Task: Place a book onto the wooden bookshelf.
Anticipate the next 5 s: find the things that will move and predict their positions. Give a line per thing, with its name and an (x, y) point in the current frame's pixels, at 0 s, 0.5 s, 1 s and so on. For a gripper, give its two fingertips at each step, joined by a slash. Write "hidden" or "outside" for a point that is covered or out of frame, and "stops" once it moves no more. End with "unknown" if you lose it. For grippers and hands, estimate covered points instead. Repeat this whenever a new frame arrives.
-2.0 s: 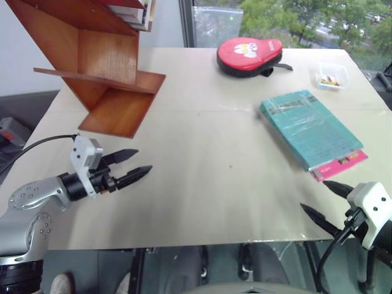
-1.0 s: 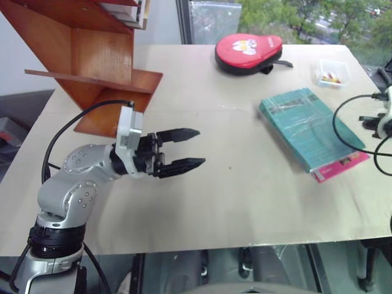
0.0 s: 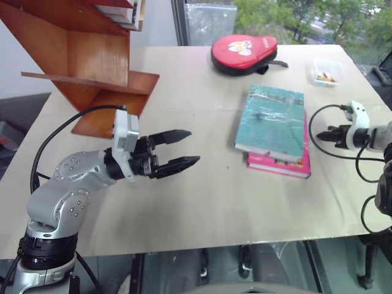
teal book: (272, 122) (257, 121) (233, 123) (225, 124) (225, 123) (224, 123) (228, 124) (232, 124) (233, 122) (226, 132) (226, 140)
pink book: (280, 139) (265, 137) (238, 139) (230, 141) (230, 140) (229, 140) (233, 140) (236, 142) (236, 142) (236, 142) hidden
left gripper: (200, 157)/(192, 133) (194, 159)/(184, 135) (179, 163)/(169, 141) (167, 159)/(155, 142) (164, 155)/(151, 141) (160, 151)/(148, 140) (169, 140)/(157, 130) (191, 123)/(187, 122) (208, 121)/(203, 122) (203, 132)/(199, 133) (202, 141)/(197, 145)
right gripper: (316, 136)/(318, 134) (297, 132)/(299, 130) (268, 136)/(270, 135) (250, 139)/(252, 137) (216, 136)/(217, 133) (181, 134)/(183, 130) (239, 176)/(253, 141) (260, 168)/(284, 134) (258, 160)/(286, 125) (254, 160)/(283, 126) (255, 161)/(282, 130)

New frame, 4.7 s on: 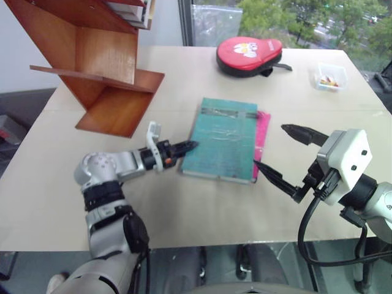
teal book: (223, 139) (229, 140) (234, 141) (238, 142) (234, 142) (221, 141) (221, 141) (223, 141) (223, 141) (215, 138) (202, 136)
left gripper: (199, 143)/(195, 145) (204, 140)/(199, 145) (208, 137)/(203, 145) (204, 138)/(199, 146) (189, 142)/(185, 148) (180, 143)/(177, 140) (168, 145)/(165, 131) (183, 142)/(179, 135) (201, 141)/(197, 141) (198, 139)/(194, 141) (184, 139)/(180, 141)
right gripper: (253, 160)/(281, 126) (256, 162)/(283, 132) (259, 165)/(286, 137) (267, 161)/(286, 143) (273, 148)/(276, 146) (262, 148)/(264, 145) (273, 149)/(275, 146) (268, 160)/(278, 145) (264, 173)/(282, 144) (257, 177)/(278, 142) (253, 177)/(269, 140)

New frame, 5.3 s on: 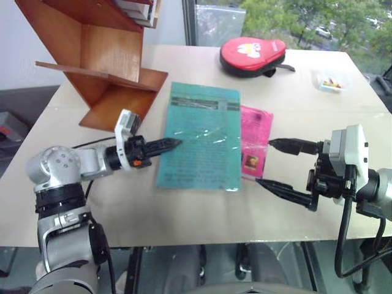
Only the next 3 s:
teal book: (202, 135) (197, 77) (187, 11) (112, 54) (85, 66) (85, 66) (101, 66)
left gripper: (183, 142)/(178, 143) (177, 85)/(173, 85) (168, 17)/(164, 15) (97, 58)/(93, 46) (77, 69)/(66, 43) (55, 86)/(34, 52) (183, 92)/(180, 92)
right gripper: (255, 179)/(268, 142) (261, 170)/(275, 134) (268, 160)/(282, 126) (262, 149)/(275, 114) (255, 137)/(271, 99) (253, 135)/(266, 100) (262, 136)/(277, 102)

